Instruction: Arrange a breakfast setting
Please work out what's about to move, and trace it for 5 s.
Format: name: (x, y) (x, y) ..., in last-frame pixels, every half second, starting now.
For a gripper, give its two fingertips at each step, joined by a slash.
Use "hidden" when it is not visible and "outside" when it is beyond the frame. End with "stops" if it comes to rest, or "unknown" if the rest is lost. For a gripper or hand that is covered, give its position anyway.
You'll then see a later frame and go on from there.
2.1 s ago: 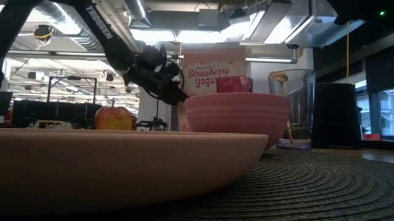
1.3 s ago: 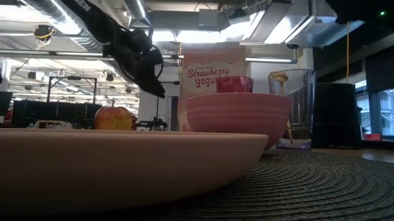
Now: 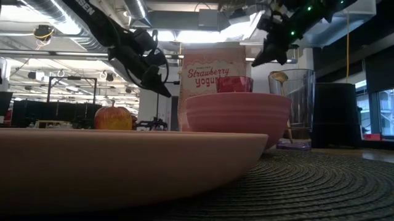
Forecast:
pink strawberry yogurt cereal box: (213, 92) (213, 92) (211, 92) (209, 91) (209, 91) (210, 91) (207, 91) stops
robot's left gripper: (170, 97)/(170, 97) (176, 105)/(176, 105) (181, 102)/(181, 102) (174, 107)/(174, 107) (172, 109)/(172, 109) (177, 105)/(177, 105) (168, 112)/(168, 112) (173, 109)/(173, 109) (175, 107)/(175, 107) (171, 110)/(171, 110) (167, 100)/(167, 100)
robot's right gripper: (253, 66)/(253, 66) (252, 80)/(252, 80) (245, 79)/(245, 79) (243, 78)/(243, 78) (244, 78)/(244, 78) (243, 78)/(243, 78) (247, 82)/(247, 82) (242, 92)/(242, 92) (236, 87)/(236, 87) (240, 90)/(240, 90) (247, 78)/(247, 78)

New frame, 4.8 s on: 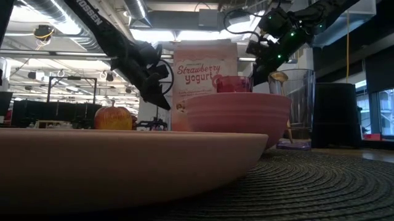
slice of bread: hidden hidden hidden hidden hidden hidden hidden hidden (292, 71) (277, 44) (266, 22)
robot's left gripper: (169, 109)/(169, 109) (163, 75)/(163, 75) (165, 45)/(165, 45) (164, 37)/(164, 37) (164, 34)/(164, 34) (164, 35)/(164, 35) (164, 36)/(164, 36) (164, 36)/(164, 36) (163, 36)/(163, 36) (163, 37)/(163, 37) (162, 40)/(162, 40)
robot's right gripper: (244, 87)/(244, 87) (263, 65)/(263, 65) (291, 70)/(291, 70) (301, 77)/(305, 77) (303, 86)/(310, 87) (301, 95)/(307, 95) (302, 95)/(305, 95) (301, 87)/(301, 87) (292, 62)/(293, 62) (276, 31)/(276, 31) outside

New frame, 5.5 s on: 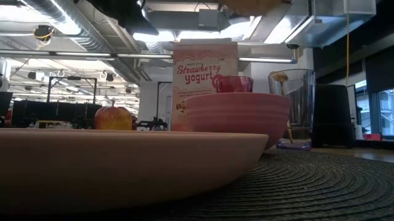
slice of bread: (254, 1) hidden hidden (148, 71) (147, 99) (146, 102) (145, 104) (145, 106) hidden hidden hidden
robot's left gripper: (158, 34)/(158, 34) (145, 11)/(145, 11) (141, 24)/(141, 24) (138, 25)/(138, 25) (138, 25)/(138, 25) (138, 25)/(138, 25) (138, 25)/(138, 25) (138, 25)/(138, 25) (137, 26)/(137, 26) stops
robot's right gripper: outside outside outside (188, 17)/(188, 19) (178, 58)/(178, 59) (181, 63)/(183, 69) (175, 51)/(186, 78) (176, 43)/(186, 69) (188, 56)/(198, 80) outside outside

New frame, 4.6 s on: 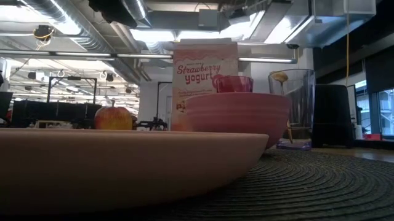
red and yellow apple: (113, 122) (113, 122) (113, 122) (113, 122) (113, 122) (113, 122) (113, 122) (113, 122) (117, 122) (121, 123) (122, 123)
robot's left gripper: (136, 27)/(136, 27) (134, 29)/(134, 29) (130, 12)/(130, 12) (134, 22)/(134, 22) (143, 46)/(143, 46) (152, 68)/(151, 68) (143, 76)/(150, 83) (105, 91)/(103, 96) (100, 112)/(99, 107) (114, 103)/(117, 97) (126, 114)/(130, 107)
robot's right gripper: outside (259, 20)/(261, 17) outside outside outside outside outside outside outside stops

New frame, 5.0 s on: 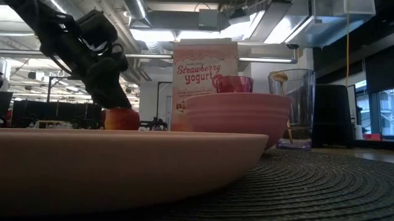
red and yellow apple: (122, 123) (123, 123) (123, 123) (122, 118) (117, 93) (116, 86) (114, 79) (109, 77) (101, 83) (92, 89) (84, 93)
robot's left gripper: (126, 114)/(130, 107) (132, 128)/(135, 123) (131, 130)/(135, 125) (132, 125)/(135, 119) (131, 91)/(128, 72) (121, 41)/outside (148, 52)/(109, 5) (148, 97)/(107, 71) (142, 104)/(92, 71) (144, 101)/(96, 66) (136, 99)/(77, 60)

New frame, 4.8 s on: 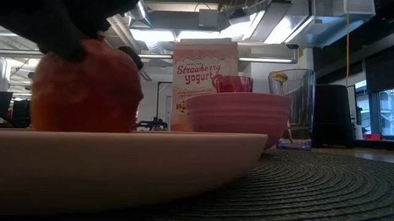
robot's left gripper: (138, 99)/(80, 60) (136, 99)/(77, 61) (139, 96)/(70, 50) (155, 50)/outside outside (177, 27)/(188, 25) (193, 58)/(201, 55) (157, 13)/outside (141, 24)/(133, 1) outside (238, 28)/outside

